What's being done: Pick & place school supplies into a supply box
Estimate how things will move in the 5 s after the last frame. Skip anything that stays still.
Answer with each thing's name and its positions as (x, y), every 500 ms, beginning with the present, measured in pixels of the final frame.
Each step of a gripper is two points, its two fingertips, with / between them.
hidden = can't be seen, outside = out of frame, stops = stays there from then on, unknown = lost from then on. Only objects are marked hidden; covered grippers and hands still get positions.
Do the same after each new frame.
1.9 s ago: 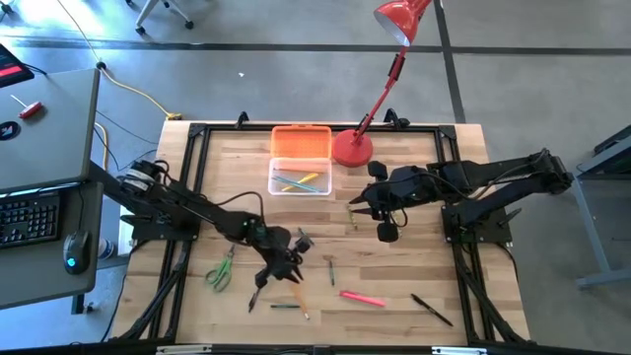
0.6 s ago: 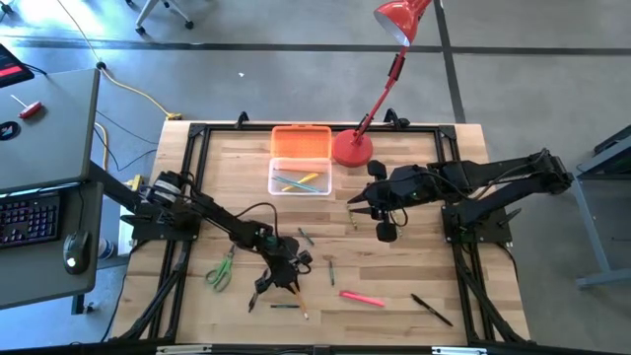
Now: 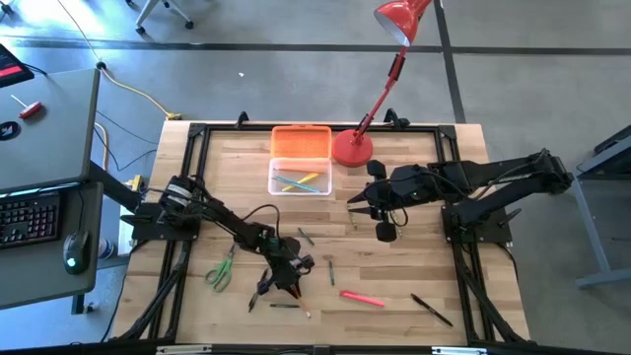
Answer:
orange pencil: (301, 299) (310, 289) (317, 282) (317, 282) (317, 282) (318, 282) (319, 284) (319, 261) (318, 223) (317, 177) (307, 180)
robot's left gripper: (301, 296)/(297, 298) (309, 284)/(309, 284) (304, 261)/(302, 263) (319, 284)/(311, 290) (323, 287)/(315, 292) (324, 290)/(316, 294) (319, 295)/(318, 296) (320, 287)/(319, 288) (318, 205)/(318, 205) (309, 176)/(308, 177) (300, 201)/(299, 202)

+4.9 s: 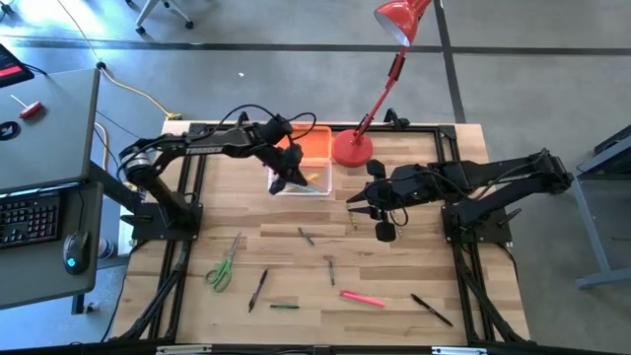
black pen: (258, 290) (258, 290) (258, 290) (258, 290) (258, 290) (258, 289) (257, 288) (255, 266) (287, 226) (295, 195) (300, 168)
robot's left gripper: (307, 186)/(307, 187) (285, 247)/(284, 249) (266, 265)/(266, 268) (261, 263)/(266, 273) (261, 268)/(266, 273) (263, 274)/(268, 279) (263, 271)/(267, 276) (264, 252)/(265, 254) (282, 194)/(283, 196) (303, 168)/(305, 170) (304, 167)/(308, 173)

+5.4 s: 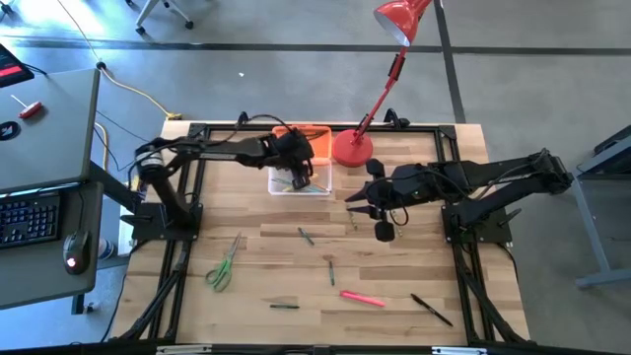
pink highlighter: (362, 298) (362, 298) (362, 298) (362, 298) (362, 298) (362, 298) (362, 298) (362, 298) (362, 298) (364, 297) (356, 276)
robot's left gripper: (307, 158)/(310, 167) (293, 145)/(296, 156) (273, 181)/(273, 194) (272, 194)/(272, 207) (267, 197)/(268, 210) (267, 194)/(269, 207) (266, 192)/(268, 205) (266, 192)/(268, 205) (265, 190)/(268, 203) stops
robot's right gripper: (347, 208)/(346, 203) (346, 208)/(345, 202) (344, 207)/(343, 201) (348, 231)/(347, 225) (370, 275)/(370, 269) (352, 285)/(352, 280) (363, 305)/(364, 300) (357, 298)/(358, 289) (350, 300)/(351, 291) (348, 293)/(350, 285) (343, 281)/(343, 280)

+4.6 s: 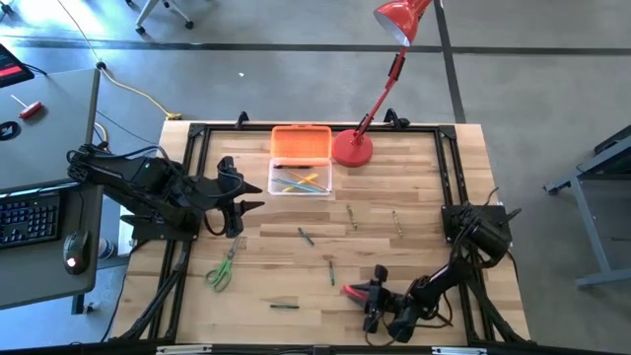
pink highlighter: (364, 297) (354, 271) (322, 176) (314, 173) (307, 171) stops
robot's right gripper: (348, 290)/(350, 283) (338, 267)/(339, 265) (307, 175)/(308, 173) (290, 175)/(290, 170) (302, 186)/(302, 178) (360, 266)/(360, 260) (402, 316)/(403, 309) (417, 309)/(418, 302) (407, 303)/(407, 297) (398, 290)/(399, 283) (410, 294)/(411, 289)

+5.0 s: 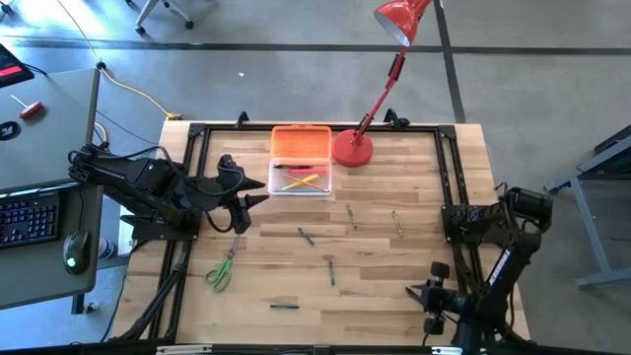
black pen: (426, 305) (423, 299) (419, 284) (413, 273) (420, 275) (424, 275) (421, 273) (414, 271) (379, 262) (370, 260) (370, 260)
robot's right gripper: (410, 294)/(411, 289) (405, 291)/(406, 286) (390, 267)/(391, 263) (387, 272)/(388, 267) (391, 271)/(392, 266) (399, 269)/(400, 263) (398, 267)/(399, 261) (393, 260)/(393, 259) (350, 229)/(350, 229) (321, 209)/(321, 209) (355, 242)/(355, 242)

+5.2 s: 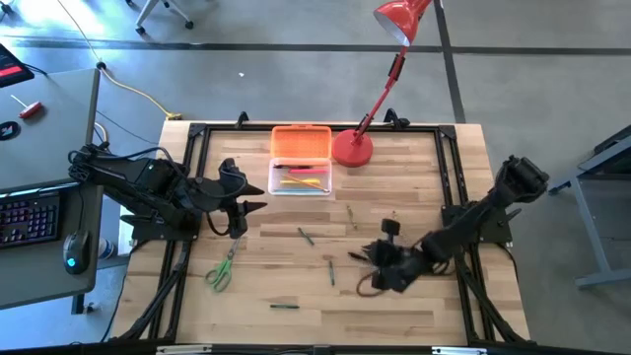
black pen: (370, 260) (370, 260) (370, 260) (370, 259) (371, 259) (352, 237) (329, 209) (306, 182) (304, 177) stops
robot's right gripper: (362, 251)/(362, 250) (361, 260)/(361, 256) (364, 257)/(366, 251) (364, 259)/(367, 251) (364, 258)/(367, 253) (361, 254)/(362, 252) (332, 220)/(332, 219) (295, 177)/(295, 176) (296, 180)/(298, 172) (307, 190)/(307, 182) (297, 183)/(297, 174)

